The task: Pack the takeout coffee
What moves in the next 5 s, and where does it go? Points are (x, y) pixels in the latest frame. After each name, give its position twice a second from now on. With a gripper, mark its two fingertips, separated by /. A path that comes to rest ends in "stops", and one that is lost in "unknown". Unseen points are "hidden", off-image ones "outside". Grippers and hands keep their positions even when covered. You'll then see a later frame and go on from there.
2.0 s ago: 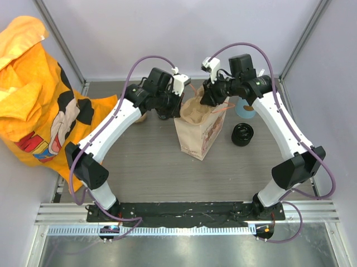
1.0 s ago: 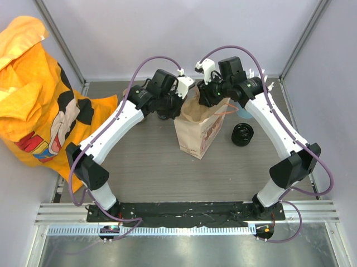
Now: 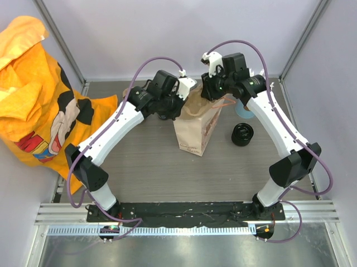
paper bag with orange handles: (197, 120) (198, 119) (196, 120) (194, 120) (193, 121) (193, 121) (192, 121) (191, 122) (188, 122) (185, 124) (181, 125)
brown pulp cup carrier: (200, 102) (201, 103) (200, 105) (198, 107) (196, 110) (194, 110) (193, 110) (189, 111) (188, 111) (186, 113) (184, 115)
robot's left gripper: (180, 114)/(180, 115) (180, 114)/(180, 115) (180, 116)/(180, 116) (177, 114)/(178, 114) (175, 112)/(176, 113) (173, 111)/(174, 112) (172, 112)/(173, 113) (169, 116)/(170, 117) (169, 119)/(170, 120) (167, 119)/(175, 124) (164, 117)/(177, 125)
robot's right gripper: (203, 95)/(207, 92) (205, 97)/(209, 94) (202, 102)/(206, 99) (203, 104)/(207, 101) (200, 107)/(203, 103) (195, 106)/(198, 103) (196, 105)/(199, 101) (193, 106)/(196, 102) (191, 104)/(194, 100) (189, 104)/(191, 100) (183, 104)/(185, 100)

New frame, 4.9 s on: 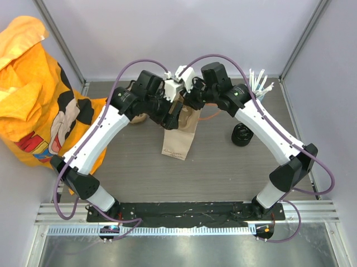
paper bag with orange handles: (181, 125) (181, 126) (180, 127) (179, 128) (179, 129) (179, 131) (179, 133) (179, 134) stops
brown pulp cup carrier: (185, 115) (182, 118) (181, 119) (180, 121) (180, 122) (180, 124) (180, 127) (180, 130) (180, 133) (181, 135) (180, 136)
robot's left gripper: (166, 117)/(178, 126) (161, 103)/(174, 111) (156, 89)/(171, 96) (151, 88)/(166, 94) (146, 85)/(158, 88) (153, 90)/(159, 92) (154, 92)/(158, 93) (153, 93)/(160, 95) (154, 95)/(160, 97) (153, 98)/(160, 100) (154, 99)/(160, 101)
robot's right gripper: (184, 103)/(186, 99) (184, 111)/(186, 107) (182, 113)/(184, 109) (180, 115)/(181, 111) (181, 114)/(182, 110) (180, 116)/(180, 111) (179, 120)/(180, 115) (179, 125)/(179, 120) (178, 129)/(178, 125) (179, 136)/(180, 132) (178, 135)/(179, 131)

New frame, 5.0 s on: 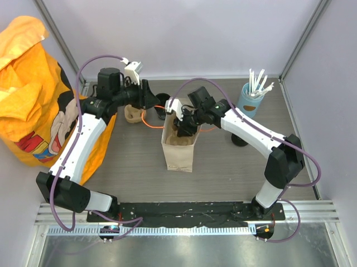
robot's left gripper: (154, 99)/(160, 101) (154, 100)/(159, 102) (154, 100)/(159, 102) (154, 100)/(159, 102) (154, 100)/(159, 102) (154, 100)/(159, 102) (152, 100)/(161, 102) (143, 89)/(159, 96) (136, 92)/(154, 100) (136, 98)/(153, 107) (138, 109)/(153, 118)
robot's right gripper: (178, 135)/(179, 131) (176, 135)/(177, 131) (175, 135)/(176, 131) (175, 136)/(176, 130) (174, 139)/(177, 126) (174, 133)/(178, 117) (179, 127)/(184, 108) (194, 105)/(205, 89) (202, 116)/(212, 102) (209, 111)/(221, 94) (220, 113)/(227, 107)

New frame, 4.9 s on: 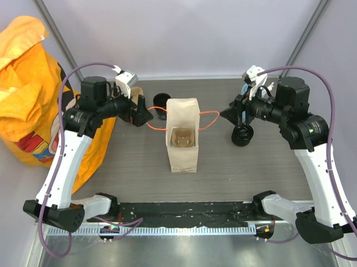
brown pulp cup carrier: (183, 141) (183, 141) (183, 141) (183, 141) (183, 141) (183, 141) (183, 141) (183, 141) (186, 141) (193, 139) (194, 138)
robot's left gripper: (137, 106)/(153, 116) (139, 111)/(154, 119) (142, 112)/(154, 118) (143, 111)/(155, 117) (143, 111)/(154, 116) (146, 111)/(153, 114) (146, 109)/(153, 112) (149, 110)/(151, 111) (150, 103)/(151, 103) (151, 85)/(151, 86) (155, 112)/(155, 112)
robot's right gripper: (221, 112)/(229, 104) (216, 113)/(219, 112) (215, 117)/(217, 117) (219, 119)/(222, 118) (215, 119)/(217, 120) (215, 113)/(215, 114) (213, 113)/(214, 115) (213, 114)/(213, 115) (214, 109)/(214, 109) (215, 99)/(215, 99) (211, 113)/(211, 113)

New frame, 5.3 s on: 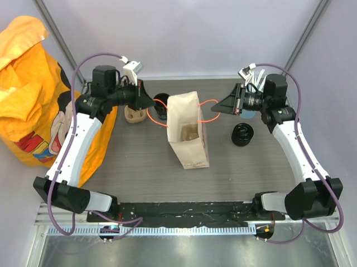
paper bag with orange handles: (187, 131) (193, 119) (191, 120) (192, 125) (192, 126) (192, 126) (192, 126) (192, 126) (192, 126) (192, 125) (196, 116)
brown pulp cup carrier: (192, 137) (198, 126) (193, 126) (191, 132) (191, 132) (191, 132) (191, 132) (191, 132) (191, 132) (191, 132) hidden
robot's left gripper: (155, 102)/(155, 102) (157, 95)/(157, 96) (158, 91)/(159, 91) (158, 99)/(162, 101) (150, 90)/(164, 99) (154, 110)/(164, 126) (159, 134)/(166, 152) (158, 136)/(165, 154) stops
robot's right gripper: (212, 108)/(212, 109) (216, 97)/(217, 97) (219, 97)/(219, 97) (216, 108)/(218, 108) (224, 98)/(235, 91) (230, 77)/(248, 65) (196, 87)/(209, 75) (195, 91)/(202, 78) (191, 96)/(194, 88) (192, 92)/(192, 91) (201, 81)/(202, 81)

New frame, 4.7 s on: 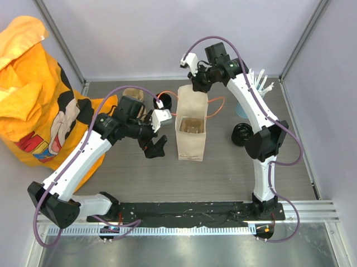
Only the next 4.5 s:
paper bag with orange handles: (191, 123) (200, 109) (208, 95) (213, 88) stops
robot's left gripper: (158, 137)/(165, 154) (157, 136)/(165, 154) (157, 136)/(165, 154) (156, 134)/(164, 152) (147, 115)/(161, 130) (156, 96)/(164, 114) (156, 94)/(159, 109) (158, 101)/(159, 112) (158, 93)/(162, 101) (155, 90)/(158, 93)
robot's right gripper: (194, 89)/(194, 89) (211, 73)/(211, 73) (232, 65)/(232, 65) (228, 71)/(239, 66) (239, 49)/(260, 41) (245, 80)/(266, 69) (239, 107)/(257, 95) (237, 109)/(255, 97) stops

